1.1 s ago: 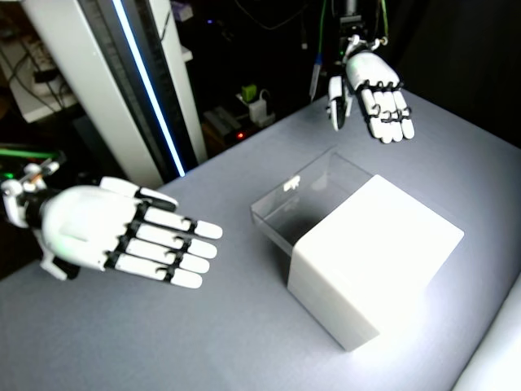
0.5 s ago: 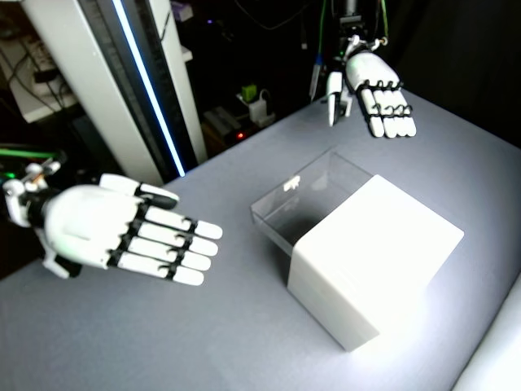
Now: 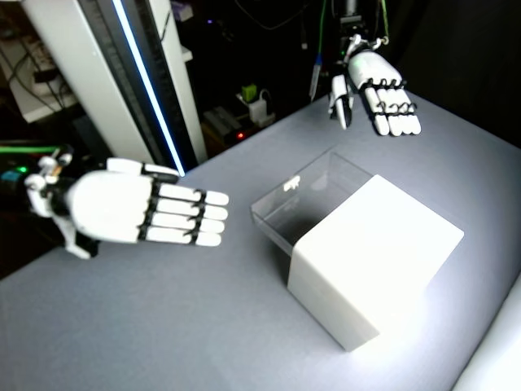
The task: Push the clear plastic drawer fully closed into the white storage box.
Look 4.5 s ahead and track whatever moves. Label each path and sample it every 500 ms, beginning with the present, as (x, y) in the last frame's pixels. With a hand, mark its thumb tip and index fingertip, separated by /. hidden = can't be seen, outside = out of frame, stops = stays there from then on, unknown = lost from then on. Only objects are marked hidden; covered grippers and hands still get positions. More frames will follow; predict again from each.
clear plastic drawer: (327, 219) (327, 219) (327, 219) (327, 219) (331, 219) (341, 227) (356, 241) (364, 248) (369, 253) (369, 253)
left robot hand: (178, 173)/(227, 200) (207, 163)/(258, 178) (232, 147)/(284, 156) (238, 143)/(291, 147) (242, 141)/(297, 145) (247, 149)/(306, 154) (256, 160)/(318, 167) (260, 163)/(324, 170) (247, 159)/(310, 167) (209, 147)/(265, 156)
right robot hand: (344, 128)/(384, 134) (350, 125)/(392, 129) (355, 124)/(396, 126) (354, 123)/(397, 125) (341, 116)/(399, 124) (346, 118)/(400, 124) (358, 123)/(401, 123) (358, 122)/(402, 122) (358, 120)/(402, 120) (357, 117)/(401, 115)

